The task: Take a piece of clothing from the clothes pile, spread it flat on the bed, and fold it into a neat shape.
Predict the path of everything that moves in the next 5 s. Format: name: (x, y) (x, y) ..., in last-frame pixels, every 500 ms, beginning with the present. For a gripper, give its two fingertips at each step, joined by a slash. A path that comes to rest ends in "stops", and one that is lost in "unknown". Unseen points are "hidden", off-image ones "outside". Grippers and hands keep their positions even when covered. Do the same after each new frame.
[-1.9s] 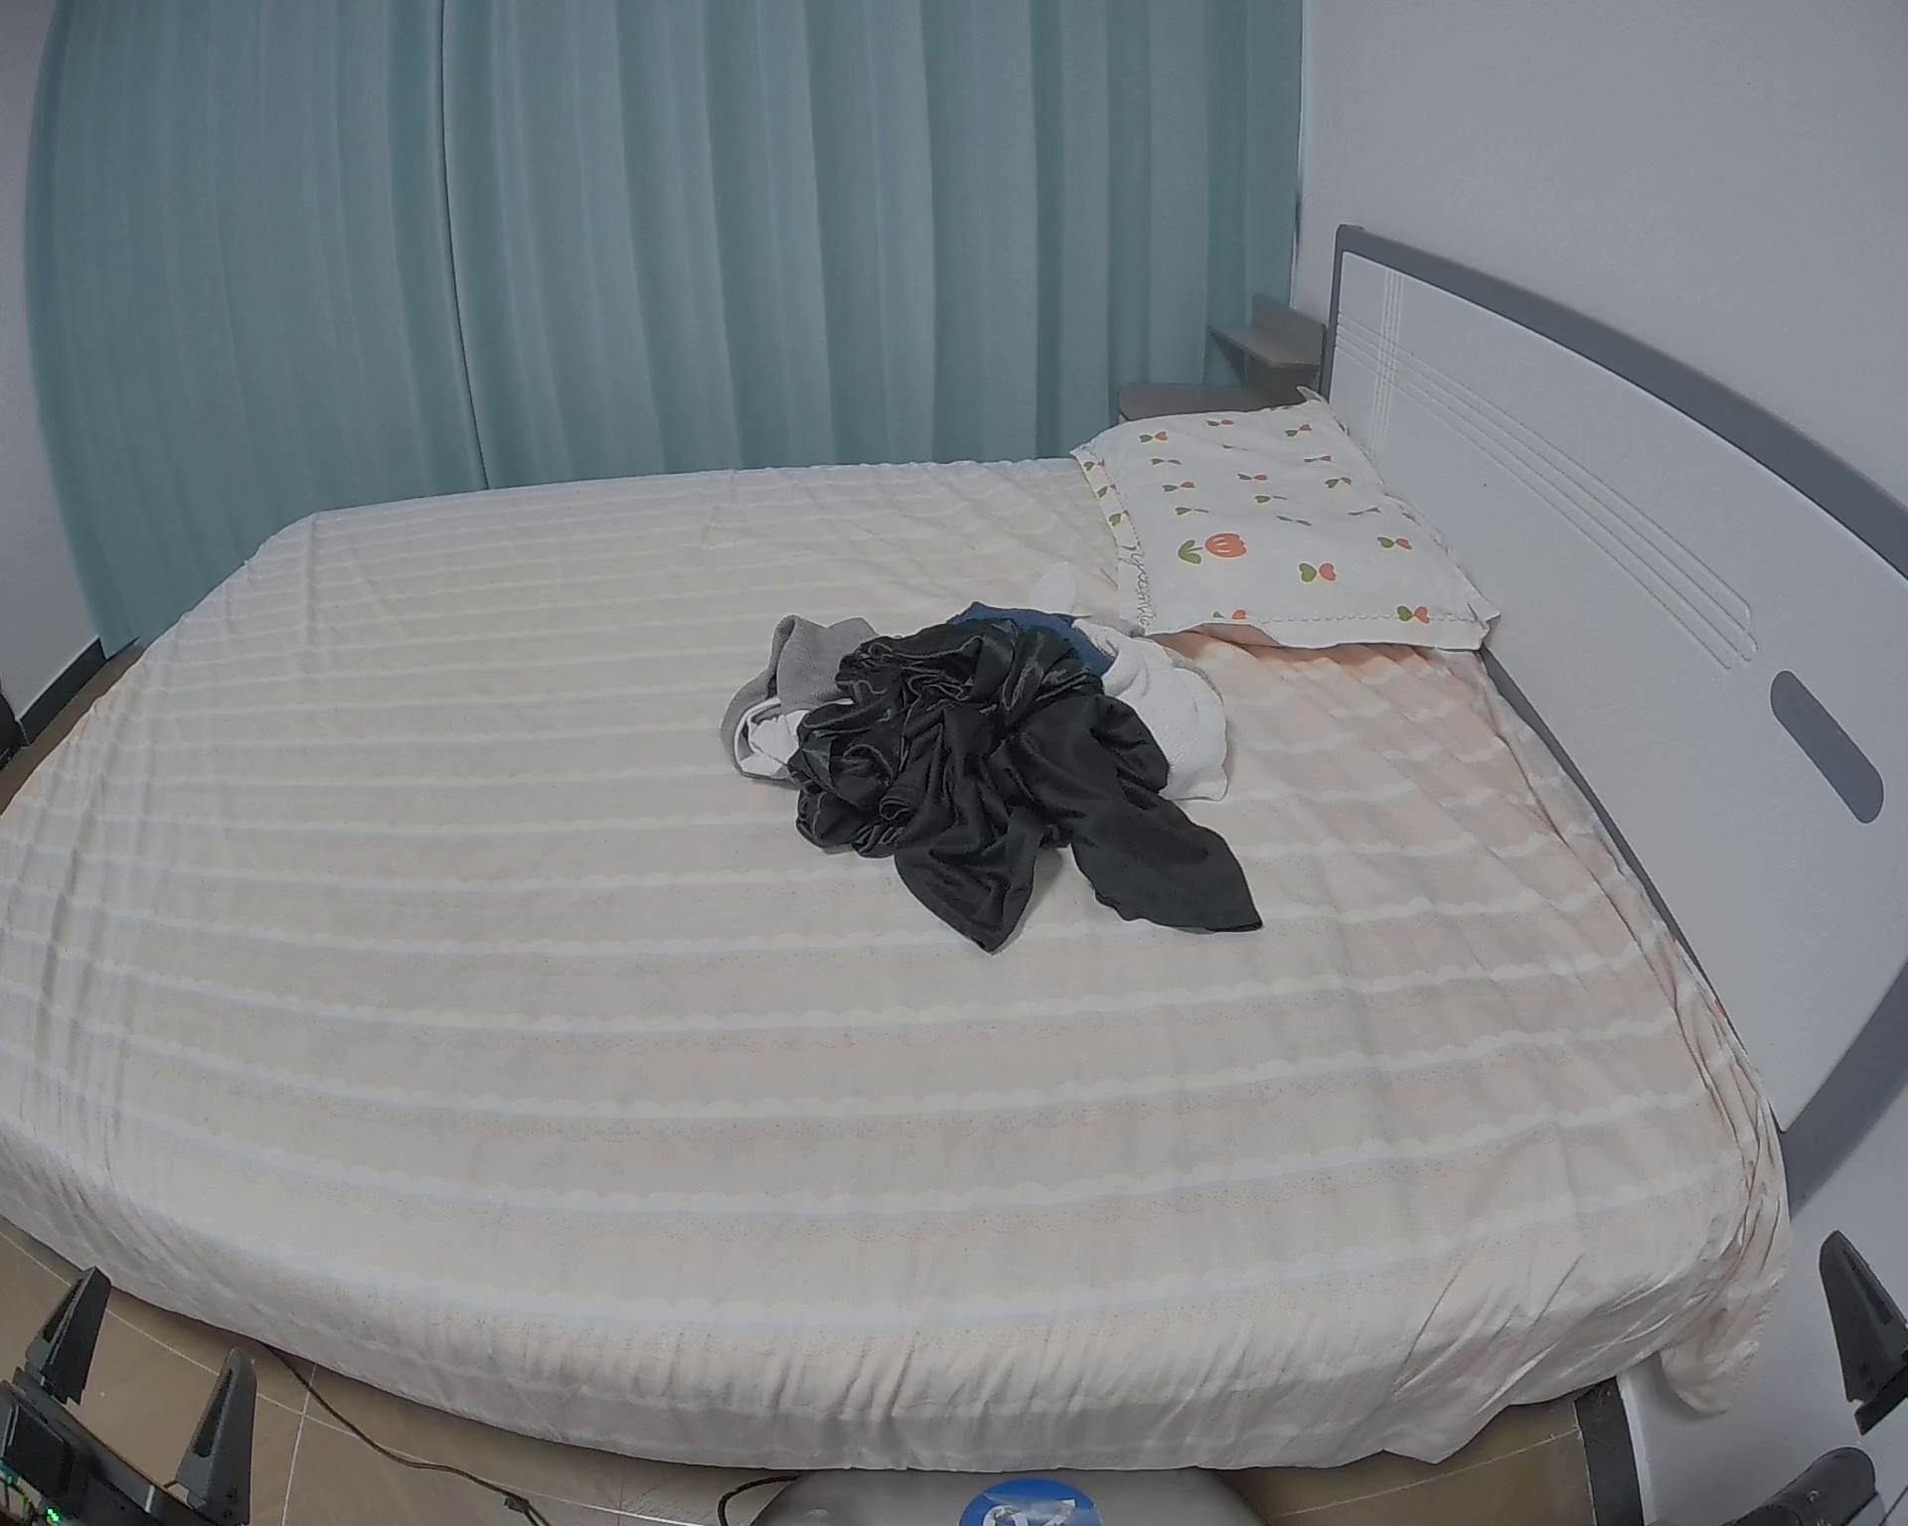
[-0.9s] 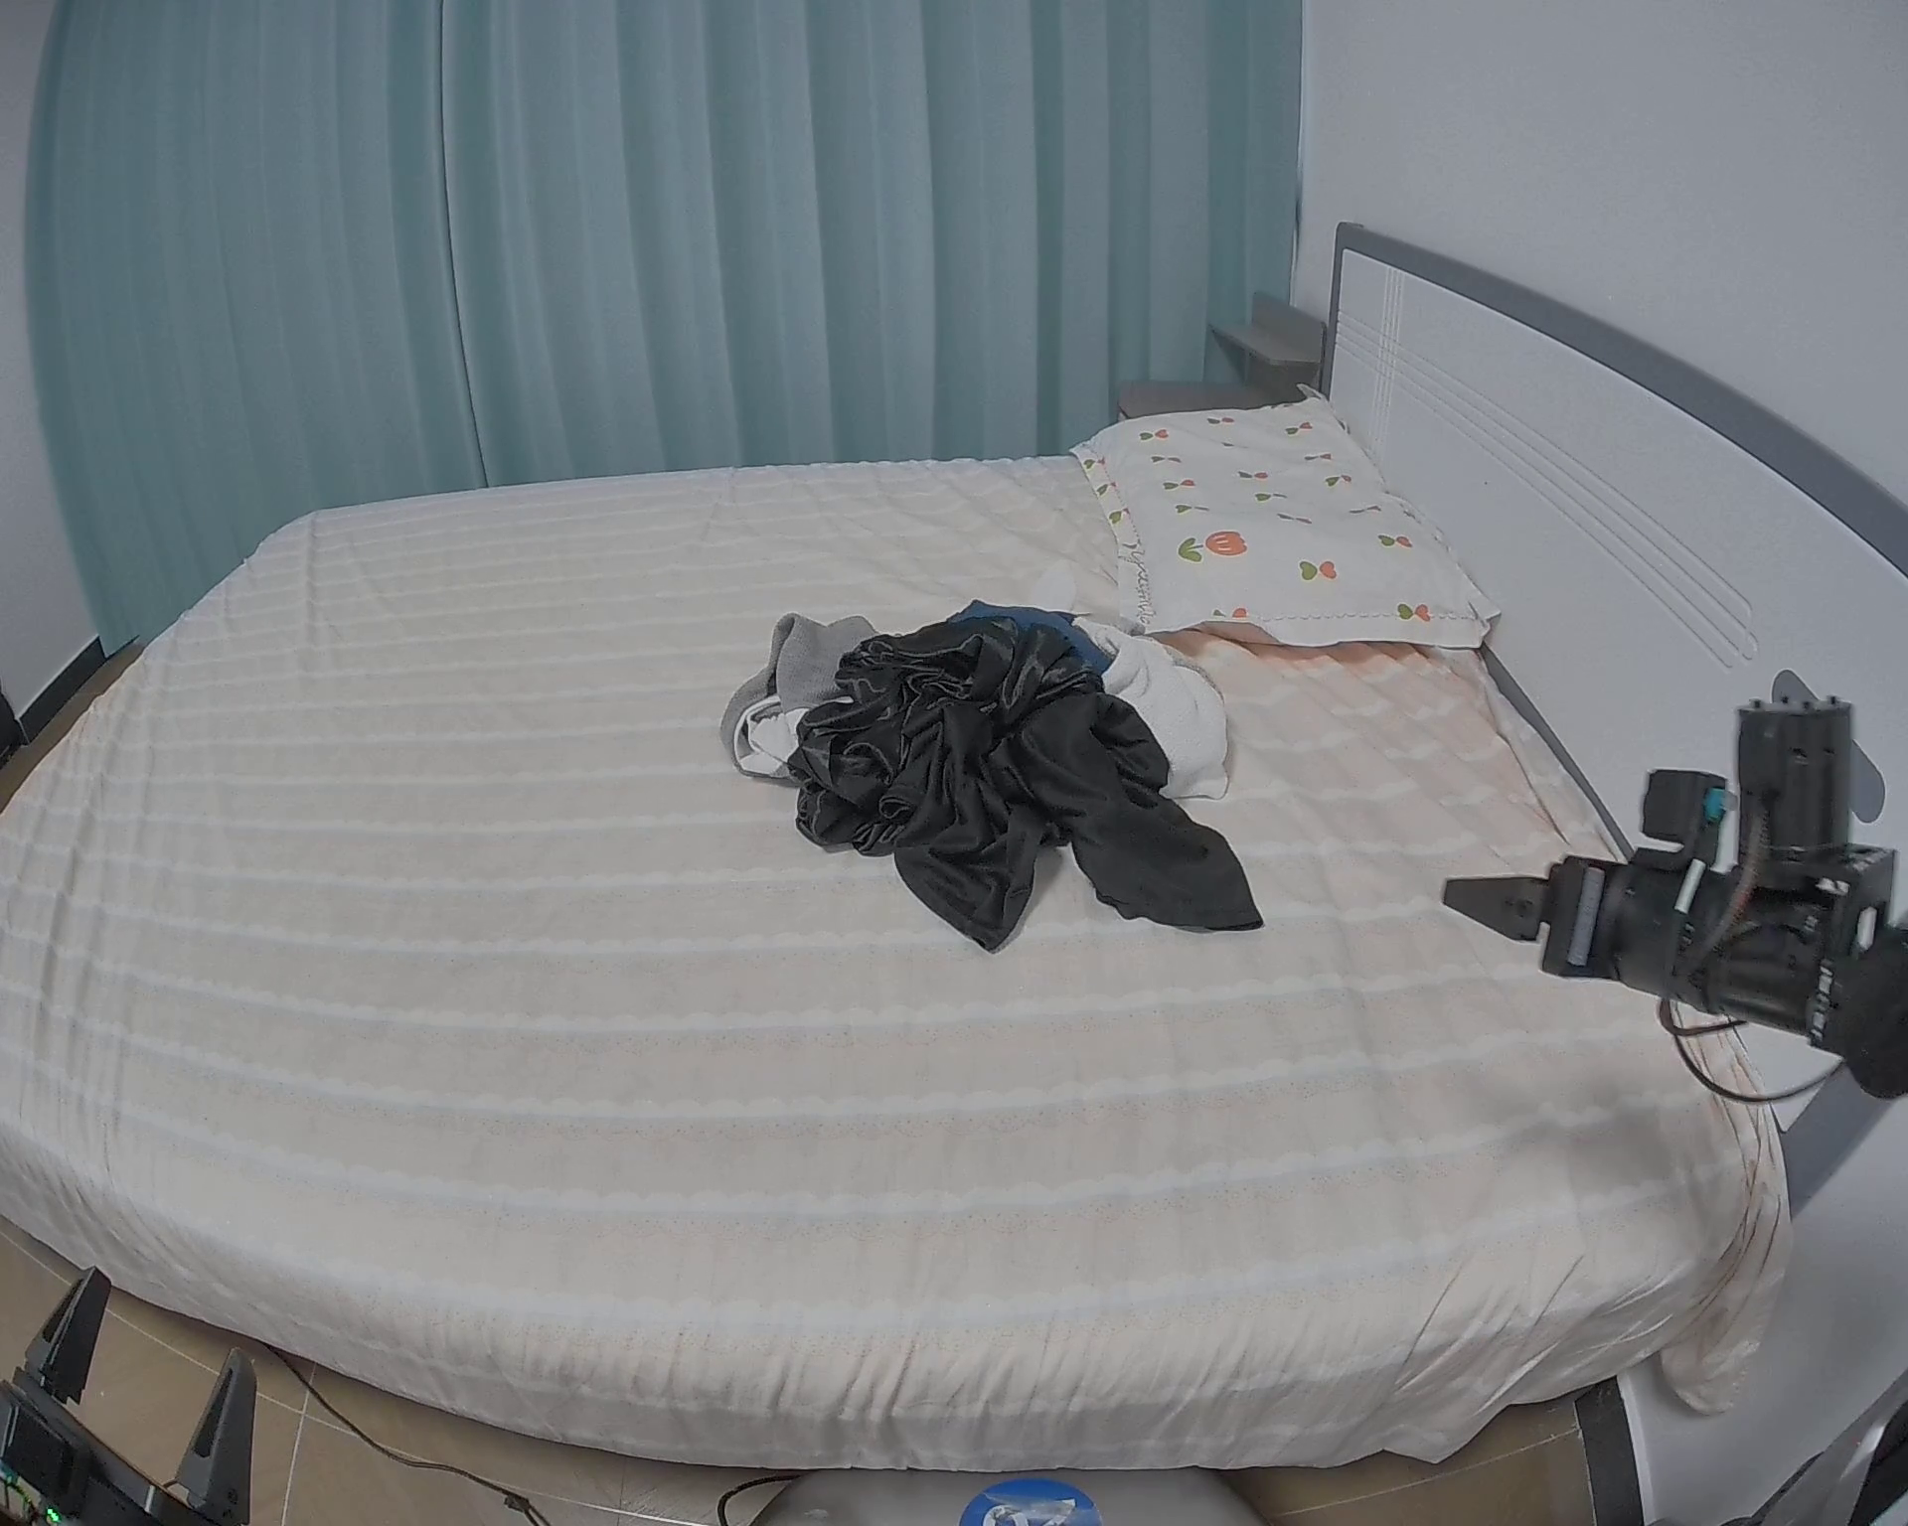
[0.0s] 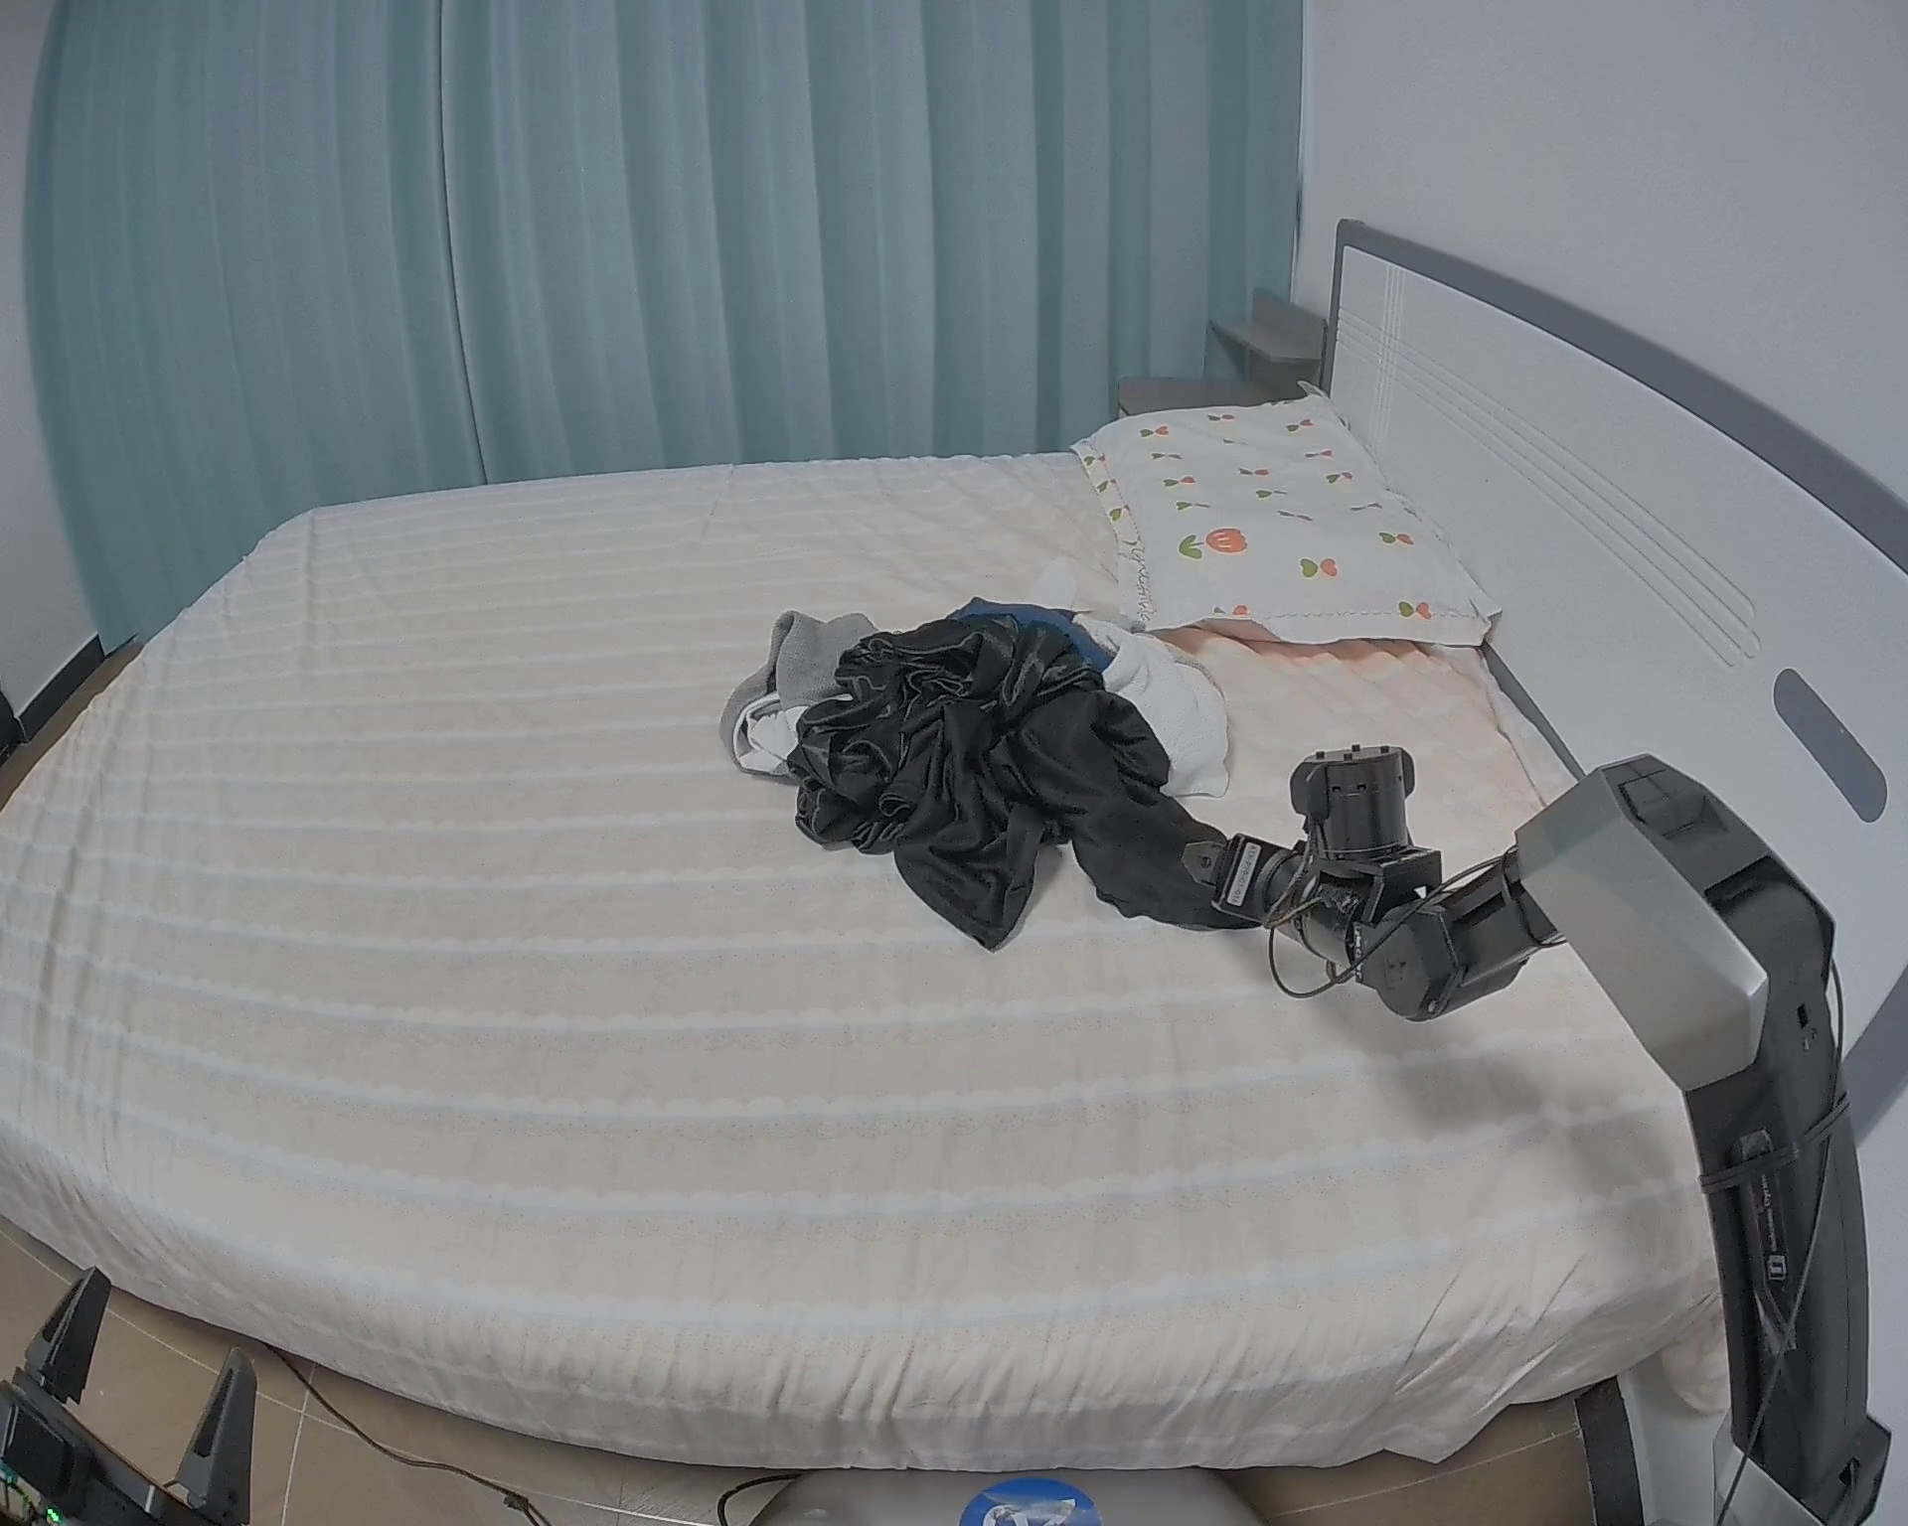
black T-shirt: (1055, 814) (1055, 814) (1055, 814) (1058, 823) (1075, 869) (1117, 958) (1130, 979) (1133, 981) (1147, 996) (1170, 1018) (1185, 1016)
robot's left gripper: (102, 1274)/(238, 1354) (102, 1274)/(238, 1354) (102, 1274)/(238, 1354) (102, 1274)/(238, 1354) (103, 1274)/(240, 1355) (68, 1227)/(198, 1325) (212, 1127)/(342, 1241) (508, 1090)/(649, 1141) (812, 1010)/(961, 1017) (905, 1028)/(1051, 1050) (937, 1016)/(1083, 1038)
robot's right gripper: (1194, 842)/(1300, 877) (1154, 861)/(1254, 892) (1186, 883)/(1193, 886) (1191, 920)/(1199, 922) (1231, 981)/(1239, 982) (1332, 963)/(1339, 964) (1353, 937)/(1359, 939) (1340, 944)/(1346, 945) (1362, 905)/(1367, 906) (1388, 864)/(1391, 865) (1383, 852)/(1385, 852)

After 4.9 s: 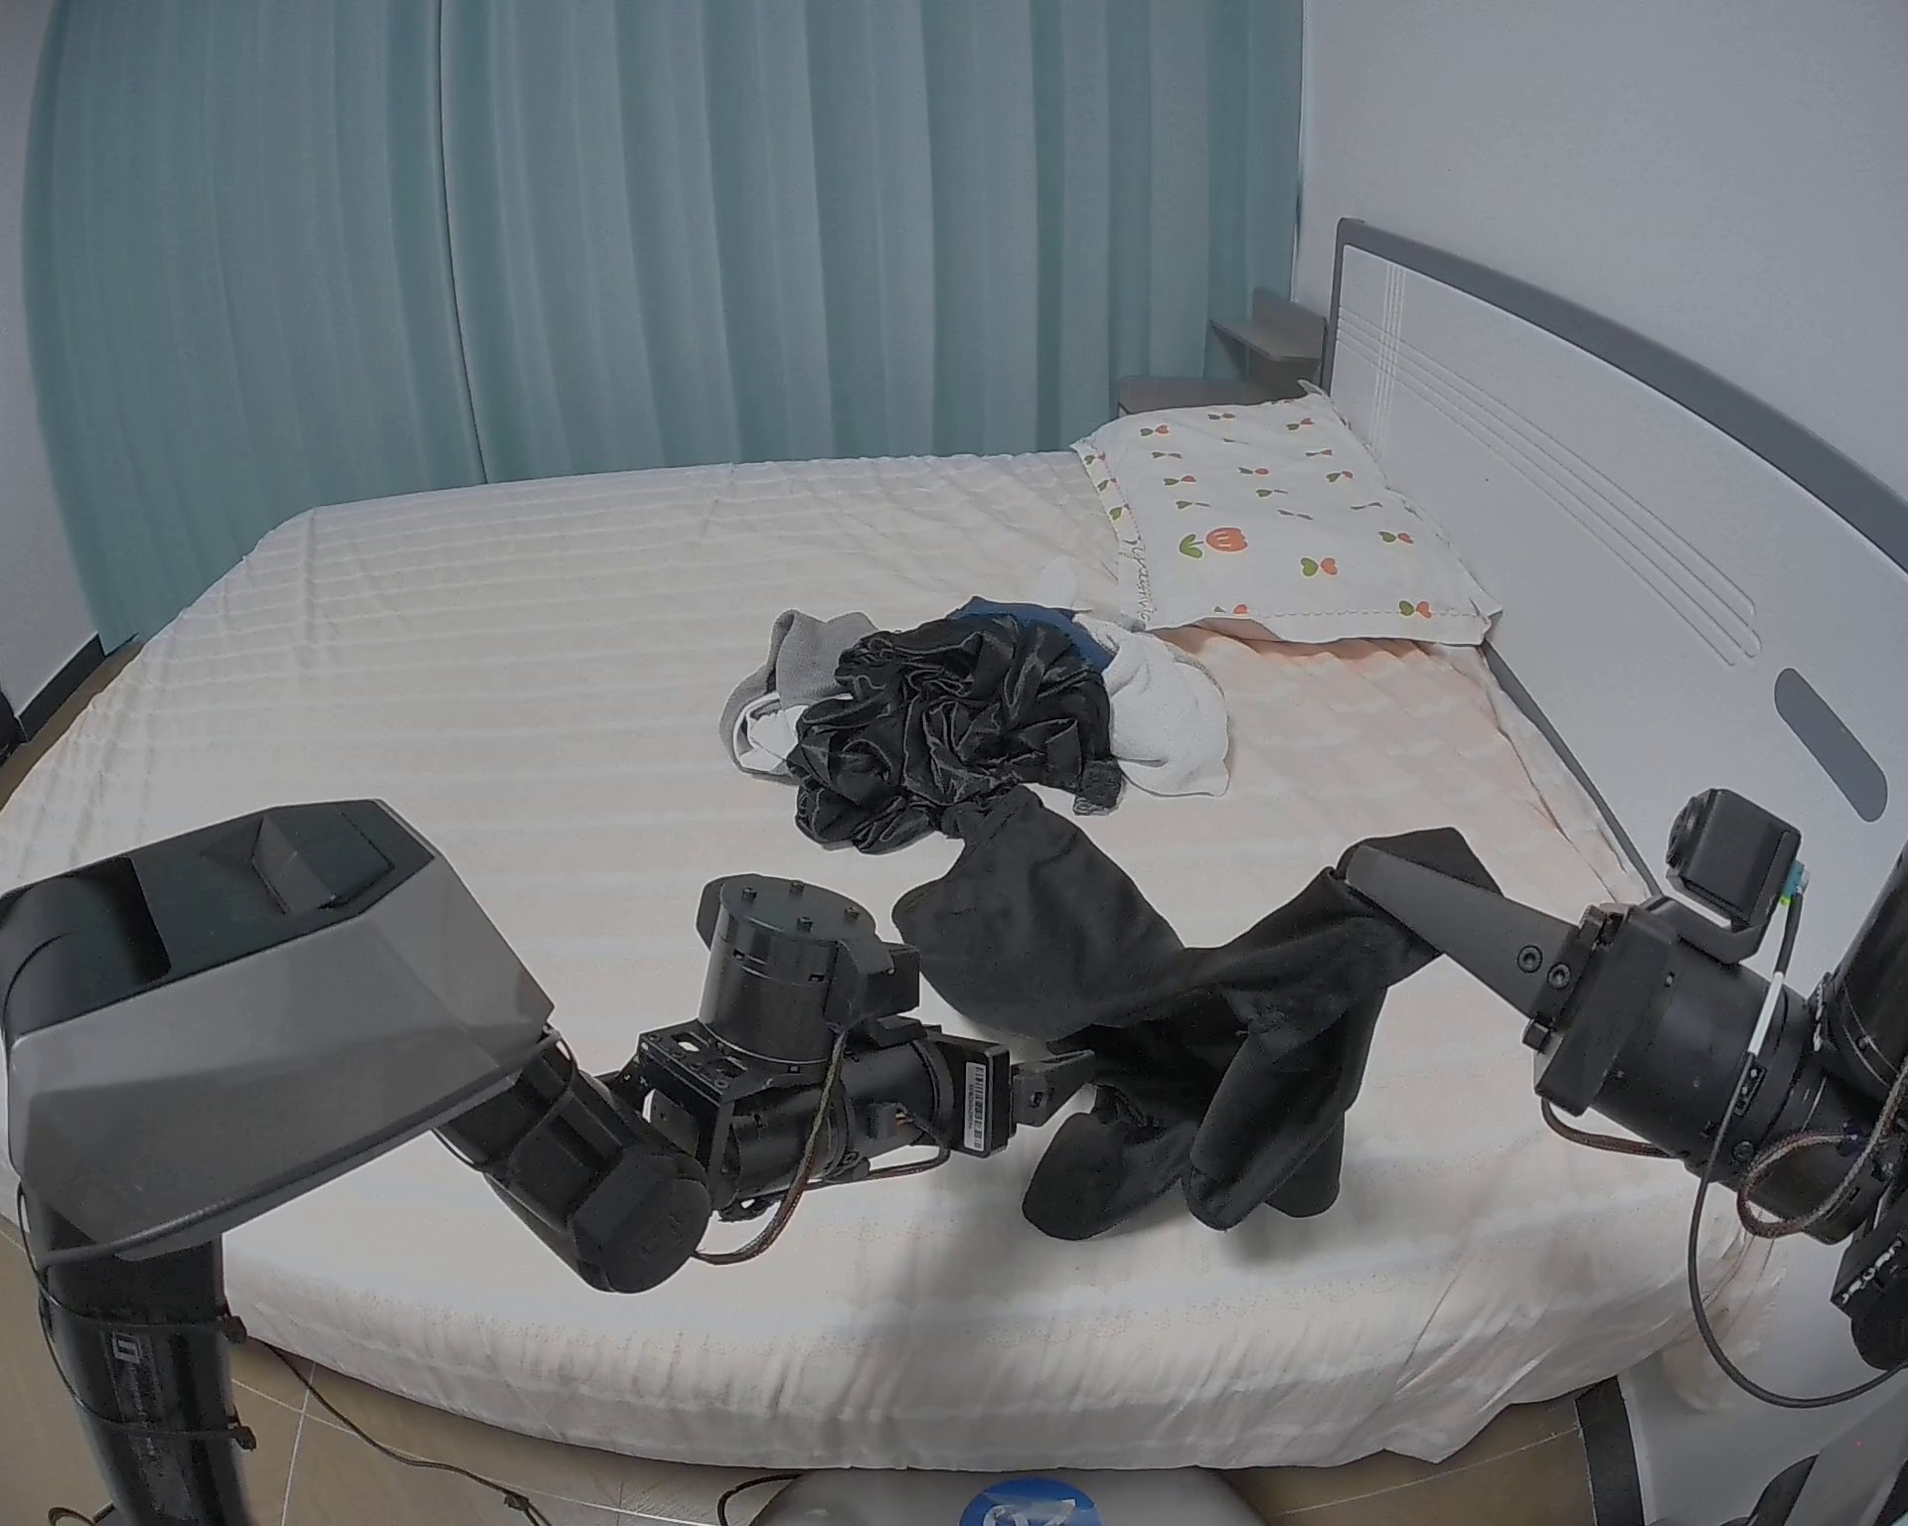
black T-shirt: (1172, 1016) (1239, 1014) (1281, 1001) (1244, 987) (1189, 972) (1138, 964) (1106, 983) (1074, 1003) (1051, 1002) (1035, 988) (1024, 979)
robot's left gripper: (938, 1028)/(1084, 1053) (939, 975)/(1082, 972) (919, 1012)/(1042, 992) (958, 1002)/(966, 999) (888, 897)/(898, 892) (752, 899)/(760, 891) (740, 964)/(748, 955) (701, 945)/(708, 936) (666, 910)/(672, 901) (609, 855)/(614, 845) (593, 842)/(598, 831)
robot's right gripper: (1376, 847)/(1379, 849) (1493, 778)/(1491, 779) (1588, 681)/(1583, 683) (1452, 754)/(1454, 757) (1371, 535)/(1376, 542) (1322, 647)/(1329, 653) (1289, 776)/(1296, 780) (1280, 768)/(1288, 772) (1283, 721)/(1292, 724) (1222, 650)/(1233, 652) (1184, 624)/(1194, 627)

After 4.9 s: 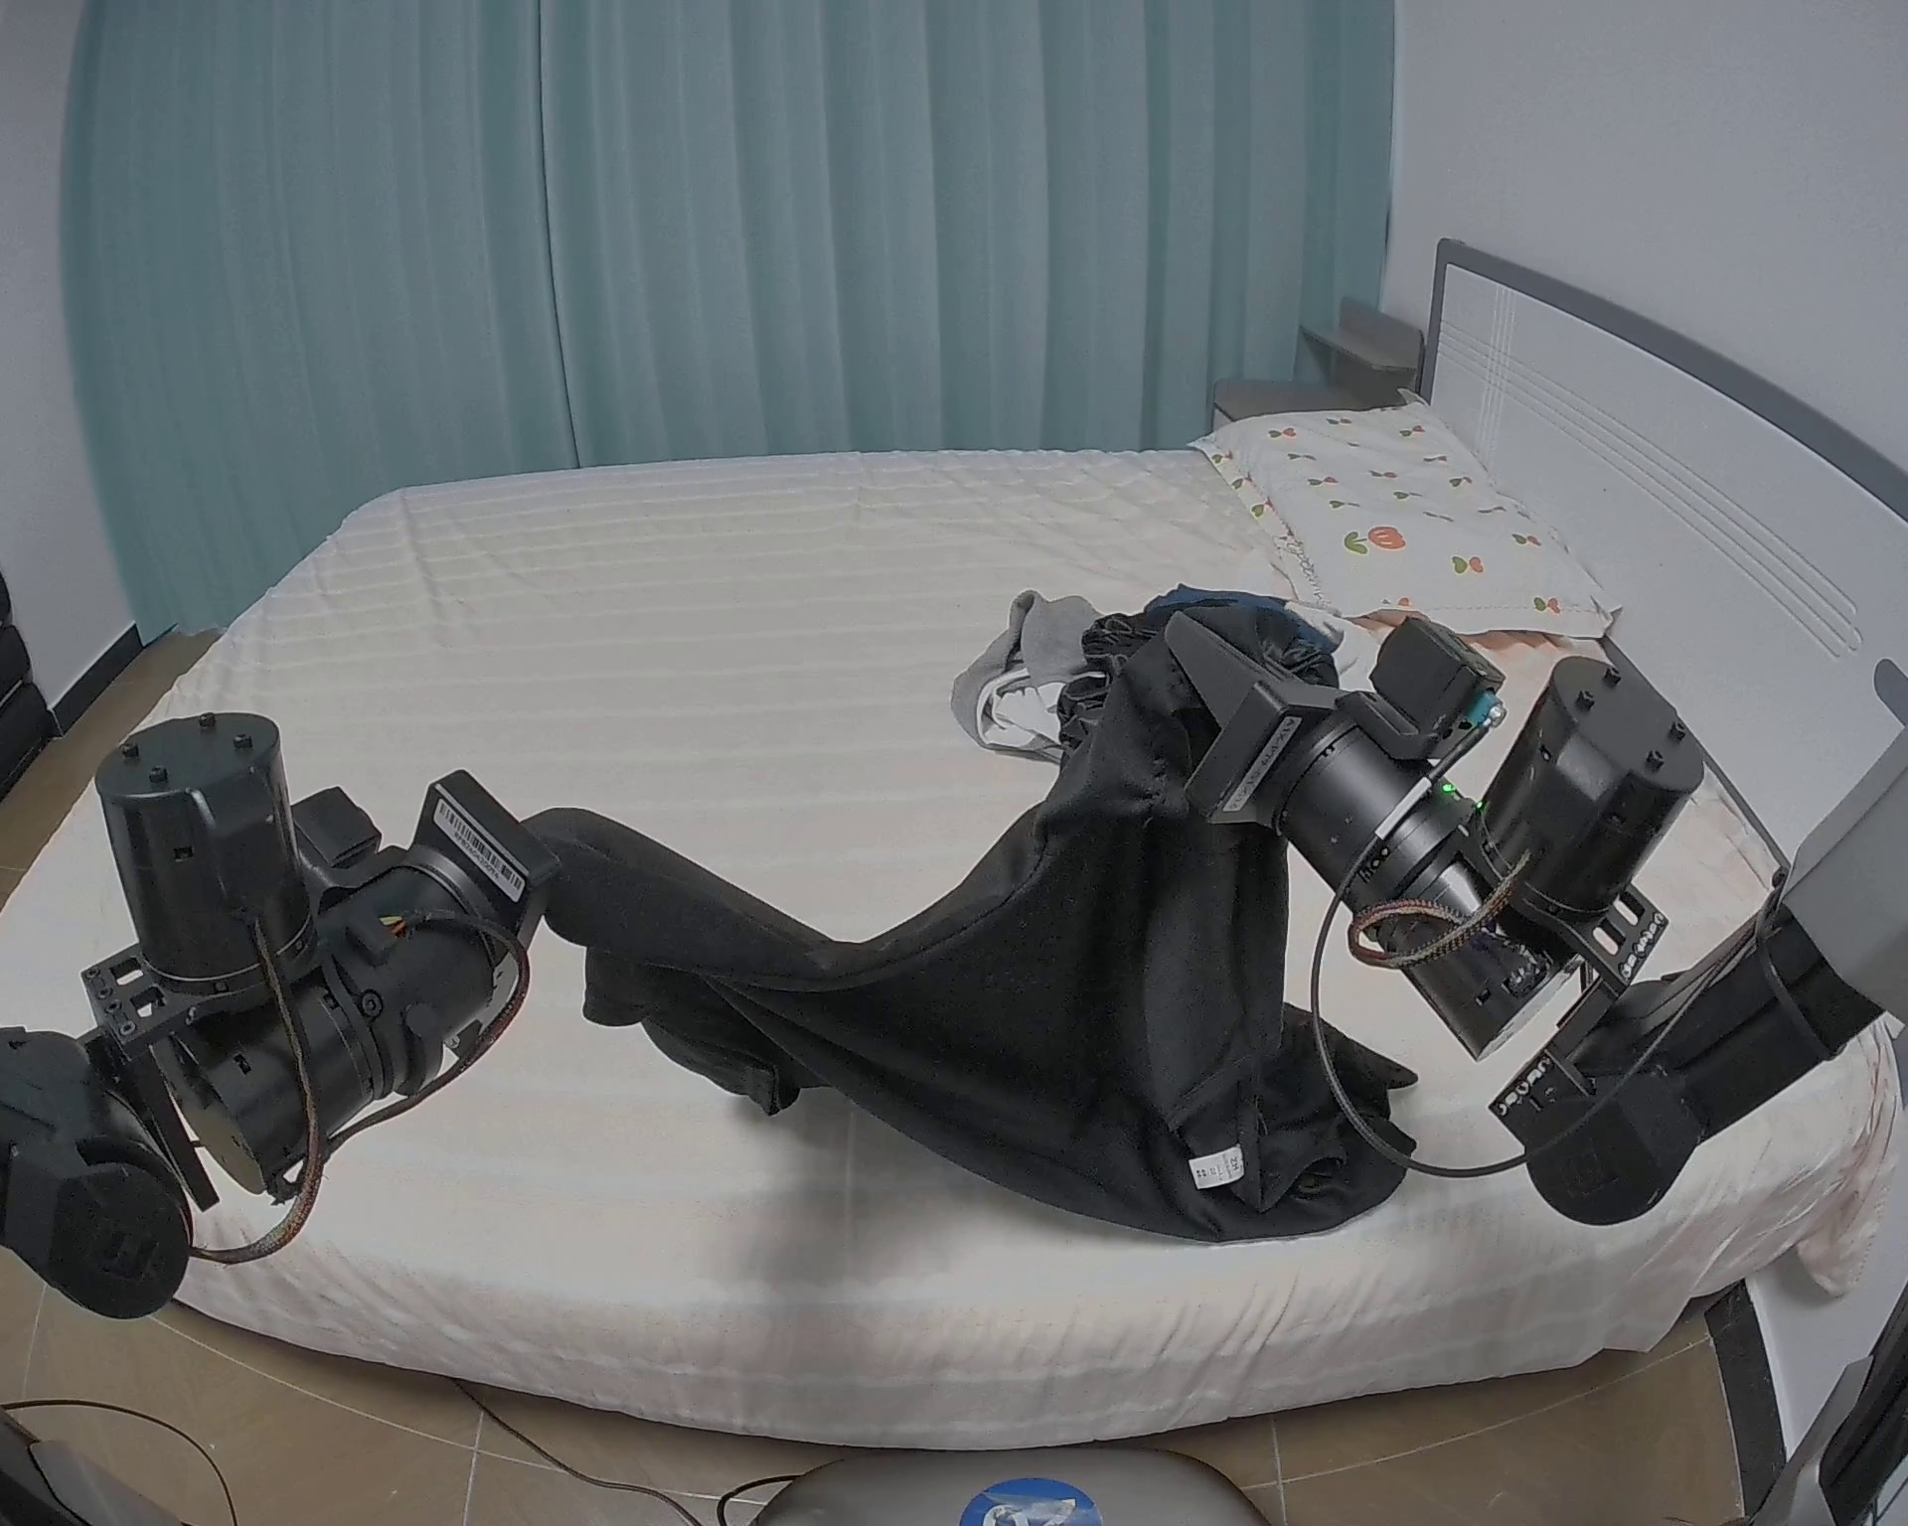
black T-shirt: (1022, 978) (1030, 983) (1041, 996) (1053, 1019) (1042, 1032) (1041, 912) (1041, 820) (1029, 911) (1019, 1006) (1013, 1059) (1006, 1101)
robot's left gripper: (593, 839)/(598, 829) (591, 847)/(596, 837) (597, 855)/(602, 844) (622, 921)/(628, 912) (531, 967)/(537, 958) (416, 770)/(421, 757) (505, 696)/(511, 684) (632, 760)/(638, 750) (684, 814)/(688, 805) (673, 883)/(732, 768) (609, 907)/(668, 800)
robot's right gripper: (1186, 616)/(1197, 618) (1201, 634)/(1211, 636) (1236, 640)/(1246, 642) (1284, 714)/(1292, 717) (1389, 731)/(1396, 734) (1720, 220)/(1722, 234) (1476, 217)/(1483, 227) (1334, 354)/(1342, 361) (1268, 501)/(1276, 505) (1181, 647)/(1286, 688) (1264, 785)/(1365, 823)

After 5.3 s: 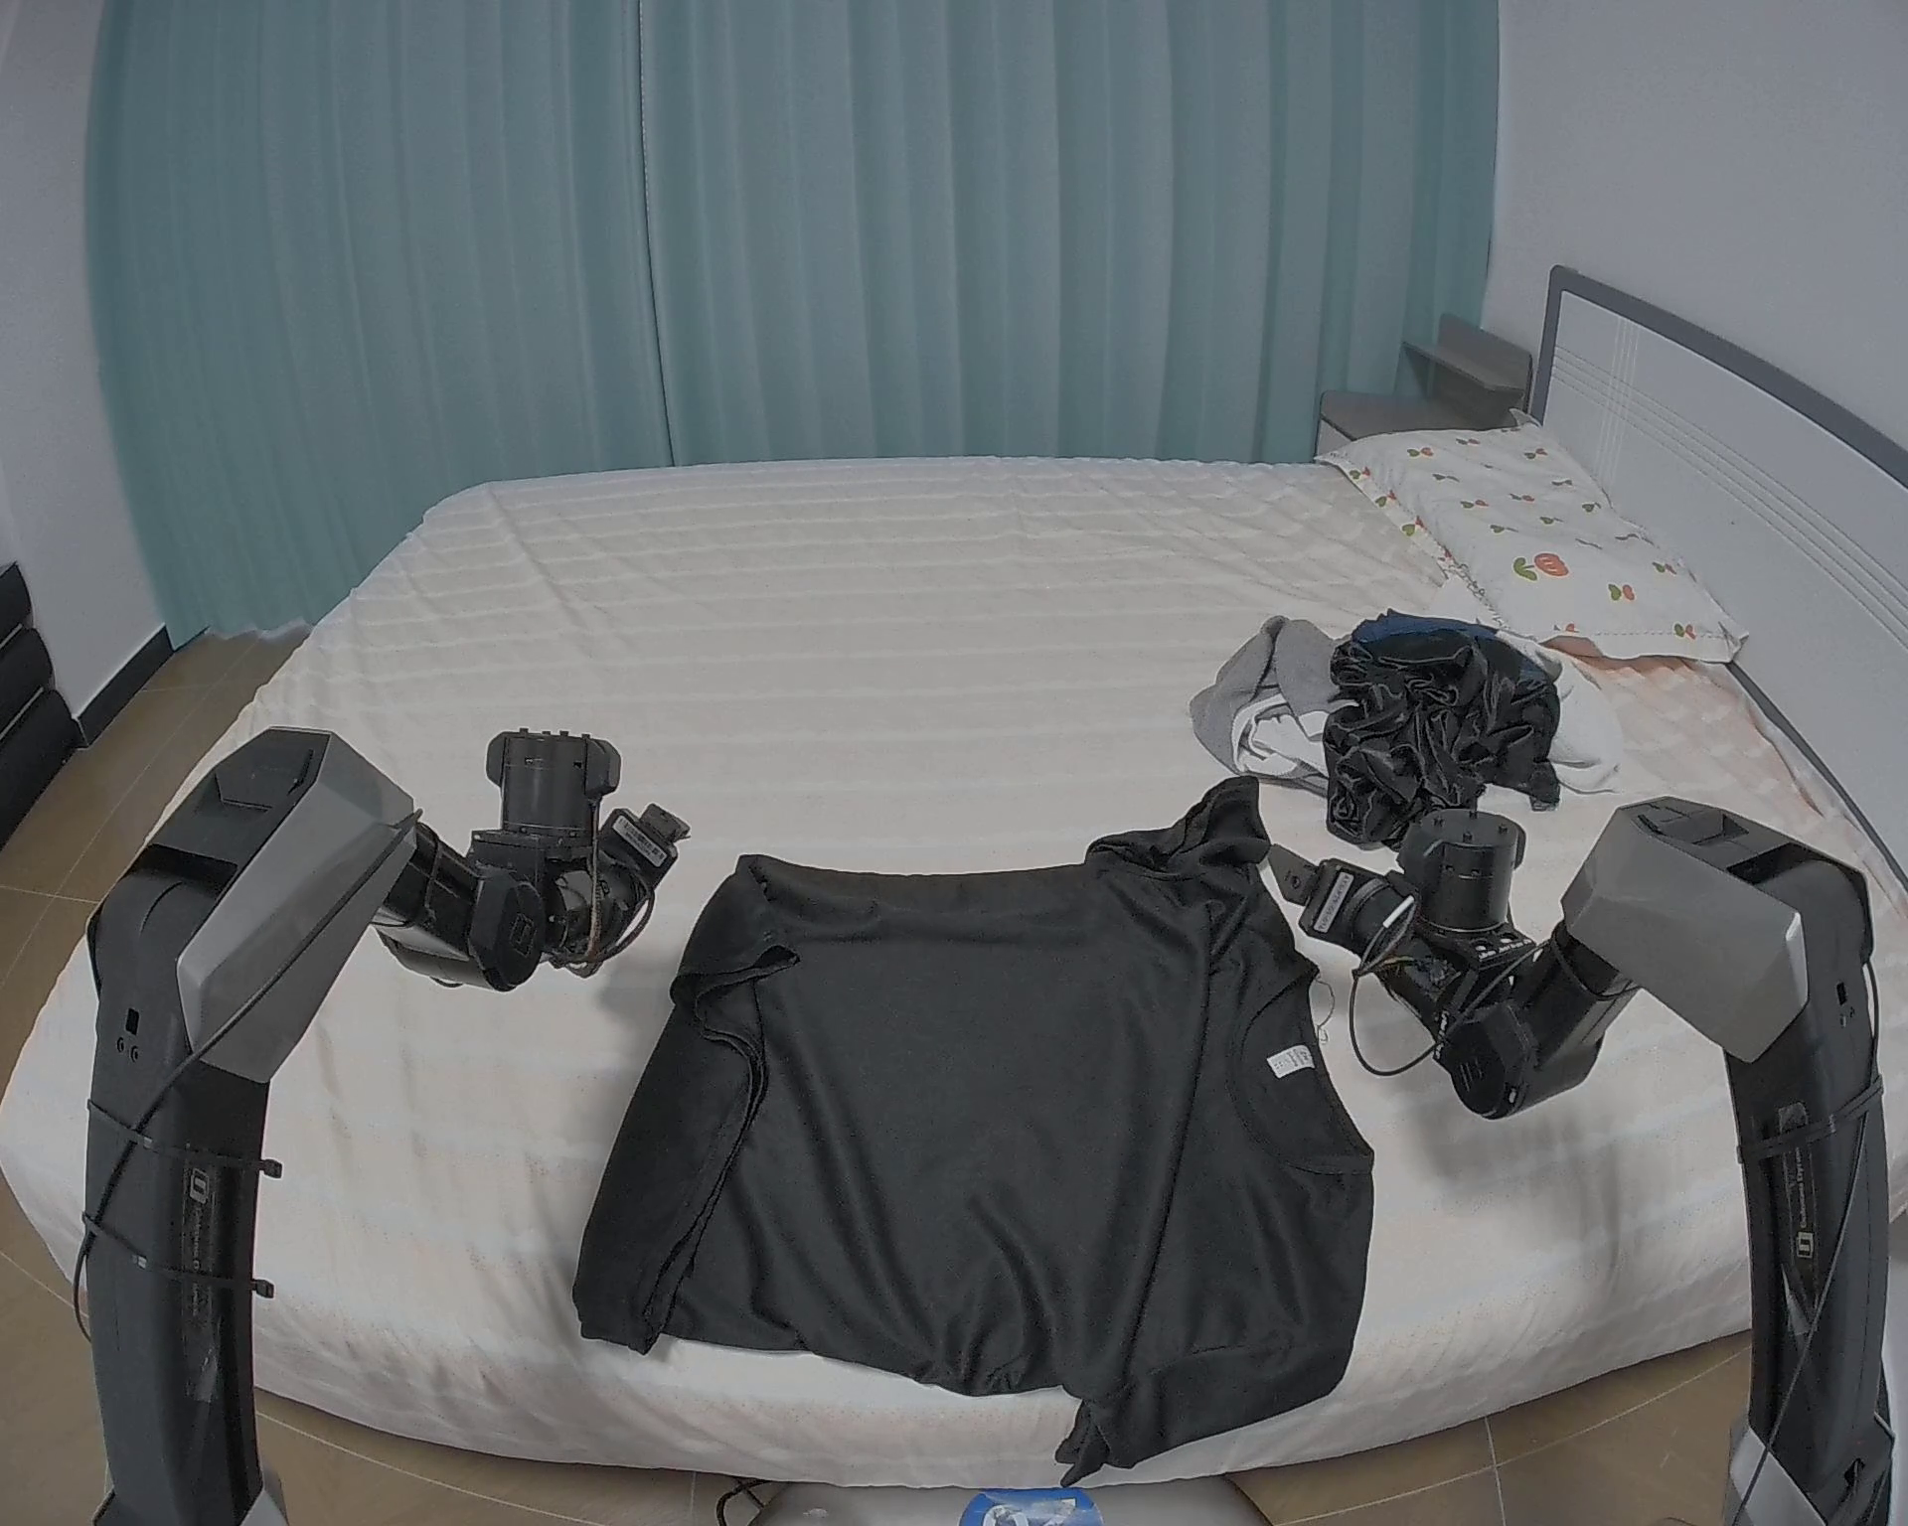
black T-shirt: (1002, 1127) (1002, 1127) (1002, 1127) (1002, 1127) (1002, 1127) (1002, 1127) (1002, 1127) (1002, 1127) (984, 1121) (957, 1112) (957, 1113)
robot's left gripper: (618, 933)/(692, 837) (692, 930)/(798, 868) (718, 935)/(834, 896) (680, 884)/(687, 882) (600, 854)/(617, 845) (679, 907)/(790, 860) (699, 950)/(802, 921) (692, 925)/(699, 924) (605, 886)/(611, 884) (554, 854)/(567, 847) (514, 891)/(602, 827)
robot's right gripper: (1291, 850)/(1390, 888) (1325, 906)/(1426, 945) (1323, 919)/(1426, 956) (1323, 919)/(1426, 956) (1324, 920)/(1427, 958) (1321, 929)/(1424, 965) (1312, 941)/(1415, 976) (1307, 944)/(1411, 979) (1310, 946)/(1412, 980) (1298, 961)/(1398, 999) (1289, 992)/(1385, 1027)

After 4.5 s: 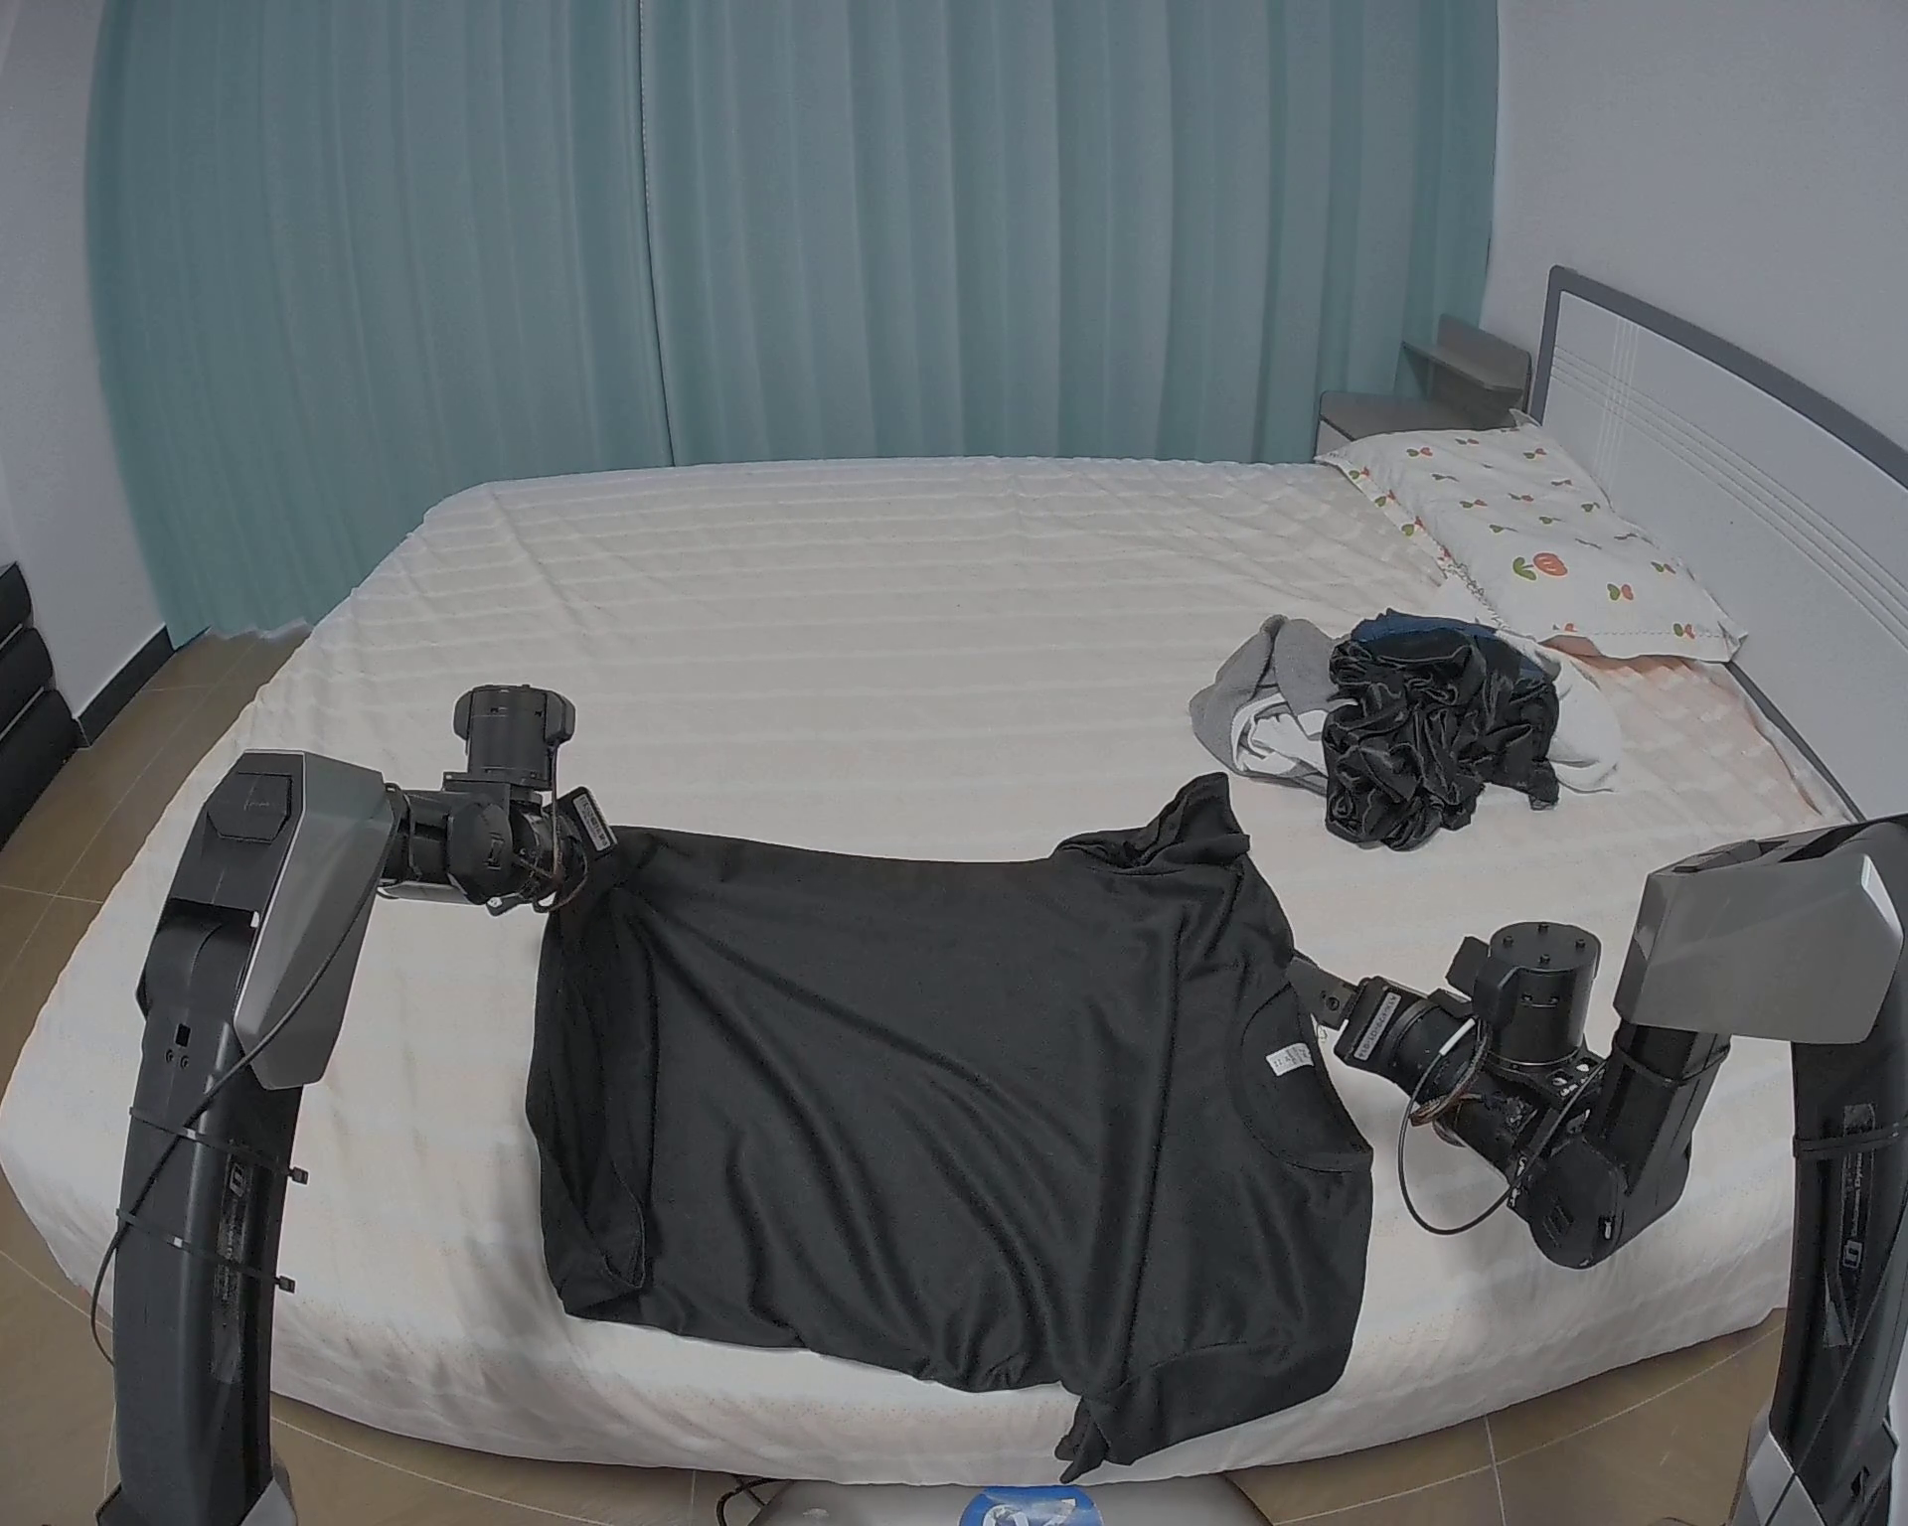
robot's left gripper: (554, 854)/(567, 847) (514, 891)/(602, 827) (533, 995)/(621, 920) (523, 1130)/(601, 1035) (502, 1170)/(578, 1071) (506, 1214)/(579, 1113) (541, 1194)/(633, 1102) (605, 1161)/(712, 1078) (605, 1196)/(718, 1126) (604, 1197)/(611, 1194) (526, 1186)/(532, 1182)
robot's right gripper: (1298, 961)/(1398, 999) (1289, 992)/(1385, 1027) (1295, 921)/(1381, 971) (1262, 903)/(1327, 944) (1339, 875)/(1343, 878) (1327, 844)/(1396, 892) (1364, 917)/(1444, 969) (1363, 954)/(1454, 995) (1362, 971)/(1454, 1010) (1361, 971)/(1452, 1010) (1360, 1010)/(1452, 1046)

